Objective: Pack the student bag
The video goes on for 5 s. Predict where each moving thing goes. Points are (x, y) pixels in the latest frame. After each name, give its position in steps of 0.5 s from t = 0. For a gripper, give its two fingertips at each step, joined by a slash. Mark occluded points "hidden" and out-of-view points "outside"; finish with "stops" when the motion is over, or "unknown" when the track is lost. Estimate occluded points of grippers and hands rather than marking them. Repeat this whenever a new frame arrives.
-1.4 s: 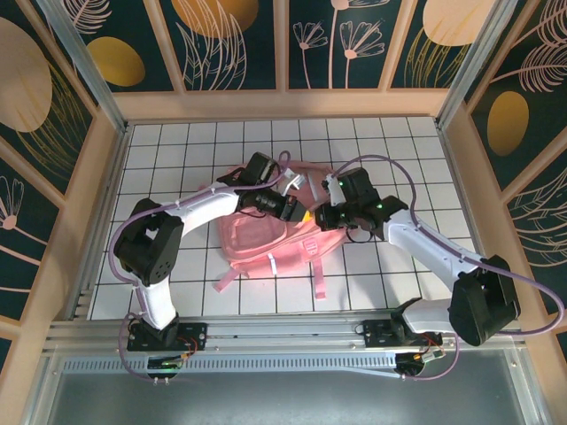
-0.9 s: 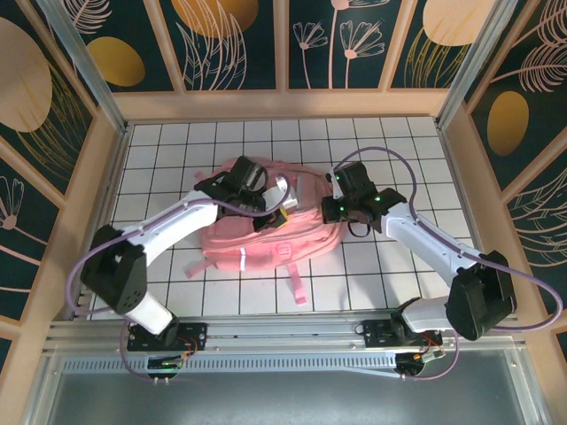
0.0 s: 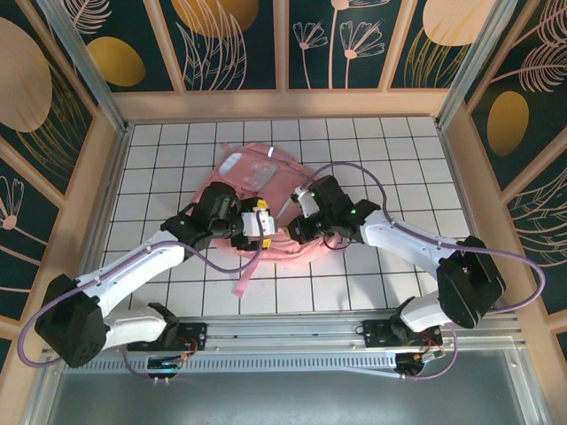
pink backpack: (264, 205) (264, 205) (264, 205) (266, 205) (268, 205) (270, 205) (271, 205) (272, 205) (278, 207) (289, 209) (287, 208)
robot's left gripper: (266, 209)/(269, 238) (276, 220)/(276, 235) (280, 228)/(280, 228) (282, 225)/(282, 225) (275, 223)/(275, 223) (246, 198)/(248, 217) (259, 216)/(259, 228) (263, 224)/(263, 224) (255, 217)/(254, 219) (274, 214)/(271, 242) (281, 224)/(281, 225)
robot's right gripper: (289, 233)/(289, 233) (294, 237)/(294, 236) (290, 241)/(298, 236) (299, 231)/(299, 231) (304, 228)/(304, 228) (271, 232)/(271, 232) (264, 235)/(264, 235) (291, 228)/(291, 228) (307, 227)/(308, 227) (295, 242)/(296, 242) (296, 238)/(296, 238)

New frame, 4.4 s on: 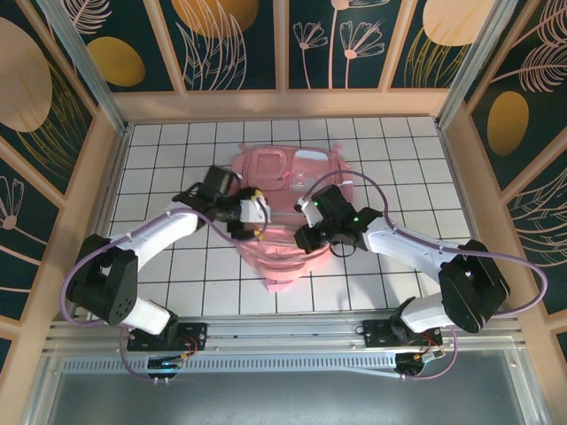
robot's left gripper: (262, 202)/(261, 232) (281, 220)/(281, 228) (278, 219)/(278, 220) (271, 206)/(270, 232) (288, 226)/(288, 229) (289, 226)/(289, 226) (284, 205)/(287, 217) (182, 158)/(218, 165) (154, 211)/(188, 209) (164, 193)/(196, 193) (159, 194)/(190, 194)
robot's right gripper: (296, 241)/(296, 241) (295, 240)/(295, 240) (322, 226)/(322, 226) (310, 232)/(310, 232) (304, 234)/(304, 234) (313, 223)/(314, 222) (329, 202)/(340, 200) (371, 179)/(404, 185) (382, 199)/(413, 203) (381, 194)/(411, 197) (382, 190)/(412, 193)

